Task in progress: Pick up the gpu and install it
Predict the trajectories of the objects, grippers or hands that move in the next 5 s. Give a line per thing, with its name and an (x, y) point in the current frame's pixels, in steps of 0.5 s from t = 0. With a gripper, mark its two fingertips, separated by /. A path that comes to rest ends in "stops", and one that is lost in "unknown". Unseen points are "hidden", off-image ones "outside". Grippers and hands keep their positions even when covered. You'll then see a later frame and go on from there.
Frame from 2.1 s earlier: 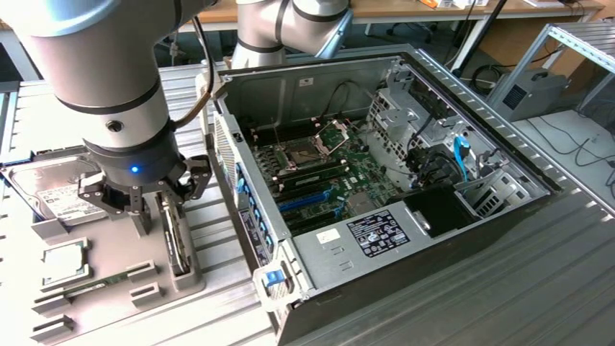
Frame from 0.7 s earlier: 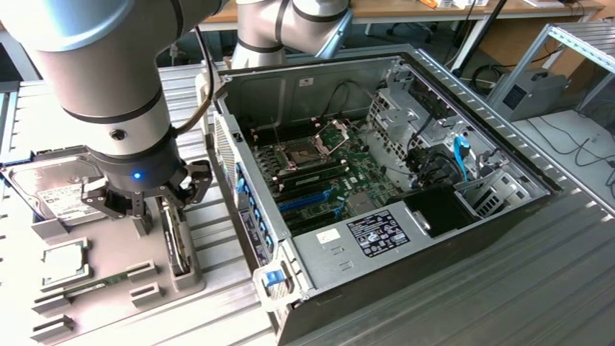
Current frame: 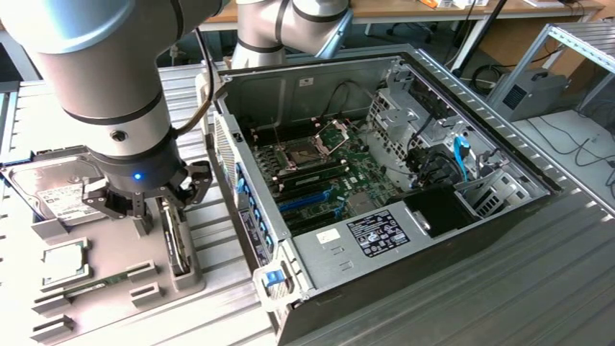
gripper: (182, 216)/(152, 222) (183, 218)/(153, 225) (183, 220)/(153, 226) (182, 221)/(152, 228) (183, 226)/(154, 232) stops

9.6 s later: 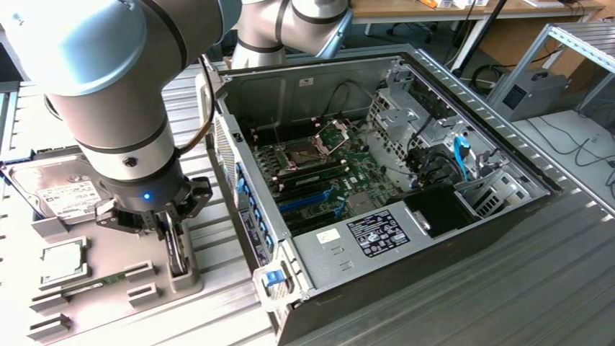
graphics card: (174, 239) (174, 239) (173, 238) (172, 236) (170, 233) (167, 225) (164, 216) (159, 204) (156, 194) (153, 187) (150, 177)
gripper: (177, 230)/(164, 234) (177, 230)/(164, 234) (177, 229)/(164, 233) (176, 226)/(162, 229) (174, 220)/(160, 224) (172, 214)/(158, 217) (168, 201)/(153, 205) (164, 190)/(149, 194) (162, 183)/(146, 187) (160, 174)/(143, 178) (157, 167)/(140, 171)

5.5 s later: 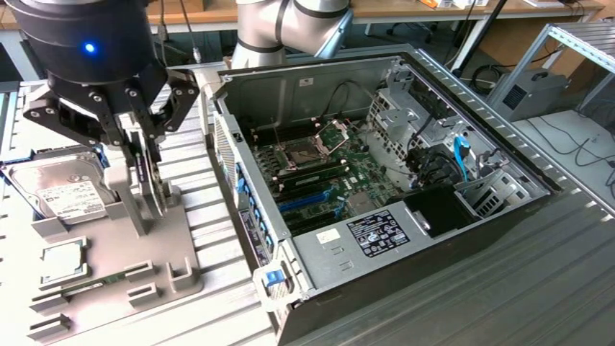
graphics card: (147, 166) (145, 160) (144, 153) (142, 147) (141, 141) (140, 139) (141, 138) (141, 137) (141, 136) (148, 133) (157, 131)
gripper: (154, 156)/(136, 160) (152, 149)/(133, 153) (149, 141)/(130, 145) (147, 133)/(127, 137) (145, 127)/(125, 131) (145, 126)/(125, 129) (144, 125)/(124, 129) (144, 123)/(123, 127) (146, 123)/(126, 126) (153, 121)/(134, 124) (165, 118)/(145, 122)

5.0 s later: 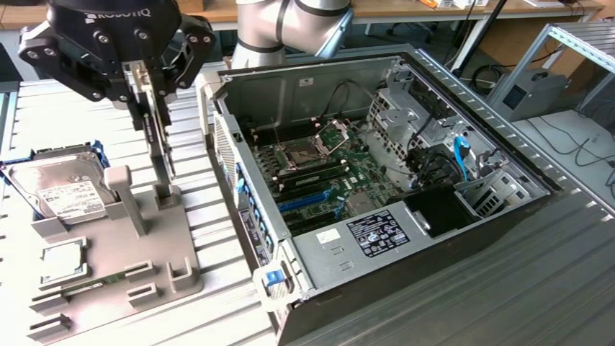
graphics card: (157, 131) (172, 127) (187, 124) (210, 120) (233, 116) (254, 112) (274, 109) (294, 106) (313, 102) (328, 99) (343, 96)
gripper: (165, 118)/(145, 122) (179, 116)/(160, 119) (193, 113)/(175, 116) (217, 108)/(199, 111) (239, 104)/(223, 107) (258, 101)/(242, 103) (275, 98)/(260, 100) (293, 95)/(279, 97) (314, 91)/(301, 93) (330, 89)/(317, 91) (349, 85)/(337, 88)

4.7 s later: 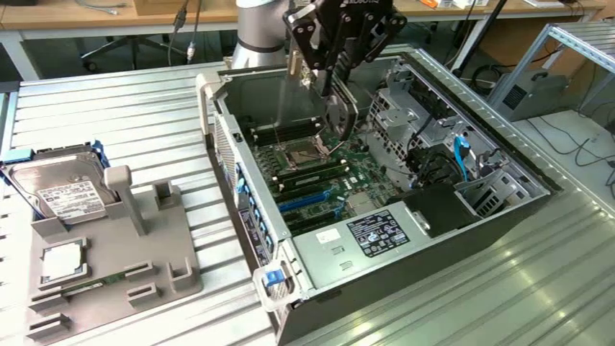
graphics card: (334, 98) (349, 94) (364, 91) (379, 87) (393, 84) (405, 81) (417, 79) (425, 77) stops
gripper: (336, 88)/(323, 90) (359, 84)/(347, 86) (375, 81)/(363, 83) (391, 79)/(380, 80) (404, 76)/(394, 78) (421, 74)/(411, 75) (433, 72)/(424, 73) stops

